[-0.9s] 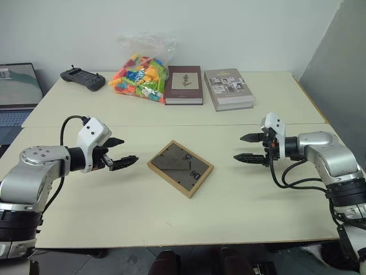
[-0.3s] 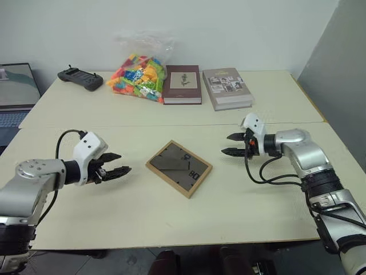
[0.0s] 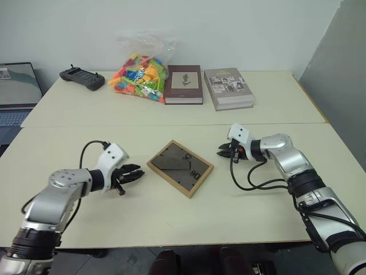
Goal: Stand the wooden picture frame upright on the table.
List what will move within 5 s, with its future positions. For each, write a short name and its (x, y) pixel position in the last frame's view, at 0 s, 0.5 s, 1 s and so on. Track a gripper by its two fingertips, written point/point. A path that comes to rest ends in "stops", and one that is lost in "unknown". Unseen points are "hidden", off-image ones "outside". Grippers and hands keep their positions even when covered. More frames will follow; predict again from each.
wooden picture frame: (180, 168) (182, 171) (182, 170) (178, 170) (178, 170) (174, 172) (173, 179) (173, 169) (175, 146) (176, 137) (178, 143)
left gripper: (141, 167)/(145, 172) (154, 163)/(154, 164) (162, 156)/(163, 158) (151, 160)/(152, 162) (149, 184)/(151, 183) (160, 183)/(165, 181) (169, 195)/(173, 193) (172, 187)/(175, 185) (176, 166)/(179, 164) (177, 158)/(180, 156) (176, 162)/(180, 160)
right gripper: (218, 147)/(217, 153) (208, 171)/(208, 172) (203, 178)/(203, 179) (218, 164)/(217, 166) (220, 152)/(220, 153) (197, 162)/(197, 164) (197, 164)/(197, 166) (209, 148)/(208, 151) (194, 128)/(190, 143) (172, 119)/(162, 145) (194, 133)/(194, 157)

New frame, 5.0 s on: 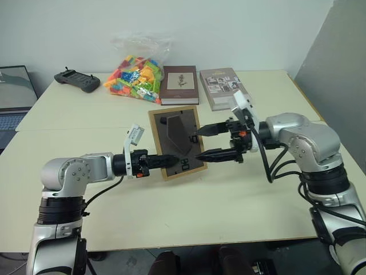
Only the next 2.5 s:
wooden picture frame: (178, 143) (182, 142) (187, 152) (190, 150) (191, 132) (193, 127)
left gripper: (176, 162)/(180, 160) (176, 158)/(180, 156) (181, 168)/(185, 166) (180, 167)/(186, 166) (166, 151)/(181, 156) (157, 142)/(178, 151)
right gripper: (194, 133)/(194, 157) (221, 113)/(220, 139) (197, 114)/(200, 131) (193, 128)/(195, 132) (194, 134)/(194, 137) (197, 145)/(194, 148)

